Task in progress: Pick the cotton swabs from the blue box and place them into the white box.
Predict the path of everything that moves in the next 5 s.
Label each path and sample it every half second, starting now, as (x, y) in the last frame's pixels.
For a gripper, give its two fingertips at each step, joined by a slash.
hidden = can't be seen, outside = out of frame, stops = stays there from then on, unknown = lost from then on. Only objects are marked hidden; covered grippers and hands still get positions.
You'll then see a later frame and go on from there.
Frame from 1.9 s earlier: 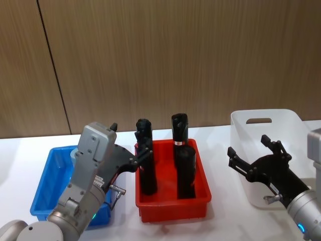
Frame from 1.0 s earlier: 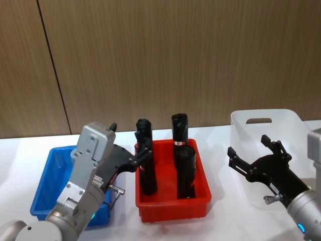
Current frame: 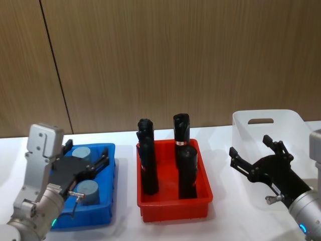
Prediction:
robot's left gripper: (70, 146)/(103, 154) (62, 159)/(95, 165) (65, 170)/(96, 175) (68, 177)/(98, 179) (69, 180)/(98, 182) (72, 183)/(100, 184) (74, 186)/(102, 187) (74, 187)/(103, 187) (74, 188)/(102, 189) (71, 190)/(99, 191) (71, 189)/(98, 191)

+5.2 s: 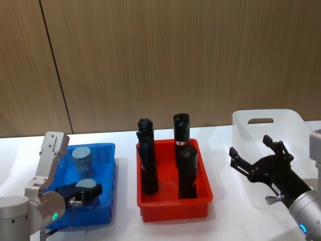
cotton swab jar with blue lid: (88, 192) (87, 190) (82, 178) (82, 160) (91, 145) (110, 146) (130, 156) (144, 172) (146, 179) stops
robot's left gripper: (75, 189)/(98, 190) (79, 187)/(97, 188) (73, 172)/(92, 175) (69, 148)/(89, 153) (82, 135)/(101, 143) (101, 133)/(119, 144) (122, 141)/(136, 155) (140, 154)/(150, 172) (143, 162)/(151, 180) stops
robot's right gripper: (231, 148)/(263, 137) (231, 148)/(263, 137) (231, 148)/(263, 137) (231, 148)/(263, 137) (231, 148)/(263, 137) (231, 148)/(263, 137) (231, 148)/(263, 137) (231, 148)/(263, 137) (231, 148)/(263, 137) (229, 148)/(261, 136) (218, 155)/(247, 137)

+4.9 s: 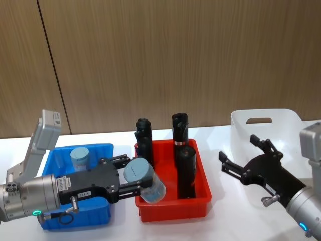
cotton swab jar with blue lid: (145, 180) (146, 180) (146, 180) (145, 180) (144, 180) (144, 180) (144, 180) (144, 180) (142, 180) (144, 180) (164, 166)
robot's right gripper: (221, 153)/(251, 136) (206, 167)/(231, 144) (192, 183)/(211, 154) (176, 195)/(191, 164) (162, 200)/(176, 168) (148, 200)/(163, 169) (136, 202)/(151, 169) (132, 200)/(146, 170) (133, 194)/(143, 174) (135, 193)/(145, 173) (154, 178)/(165, 159)

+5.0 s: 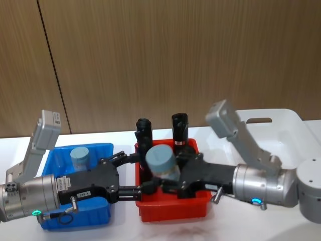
cotton swab jar with blue lid: (164, 166) (199, 147) (235, 128) (257, 135) (270, 158) (283, 181) (283, 181) (283, 181) hidden hidden hidden
robot's left gripper: (139, 159)/(152, 186) (139, 159)/(152, 186) (139, 159)/(152, 186) (139, 159)/(152, 186) (139, 159)/(152, 186) (139, 159)/(152, 186) (140, 156)/(156, 182) (139, 150)/(160, 174) (136, 145)/(160, 166) (130, 138)/(158, 158) (122, 132)/(153, 149)
robot's right gripper: (154, 178)/(165, 159) (189, 151)/(202, 136) (225, 130)/(240, 119) (254, 125)/(271, 116) (268, 134)/(287, 126) (267, 138)/(293, 127) (257, 141)/(284, 129) (245, 144)/(273, 133) (235, 147)/(265, 135) (231, 148)/(263, 136) (231, 148)/(263, 137)

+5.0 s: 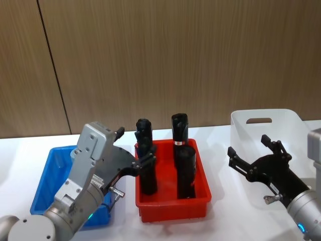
robot's left gripper: (122, 132)/(153, 149) (116, 128)/(149, 143) stops
robot's right gripper: (231, 148)/(263, 137) (231, 148)/(263, 137) (231, 148)/(263, 137) (230, 149)/(262, 137) (221, 155)/(251, 143) (209, 161)/(237, 149) (198, 166)/(224, 153) (188, 166)/(213, 153) (179, 164)/(204, 151) (173, 163)/(197, 150) (173, 159)/(189, 150)

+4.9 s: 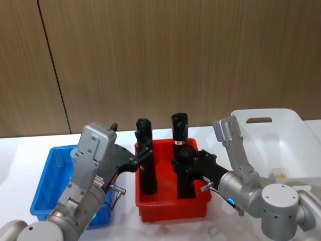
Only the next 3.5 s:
black wrapped roll: (186, 172) (185, 170) (188, 158) (210, 131) (234, 108) (256, 108) (262, 128) (266, 140)
robot's right gripper: (173, 159)/(191, 150) (175, 154)/(187, 148) (178, 139)/(191, 133) (197, 108)/(211, 103) (226, 87)/(241, 83) (250, 86)/(265, 82) (260, 95)/(275, 91) (259, 100)/(284, 94)

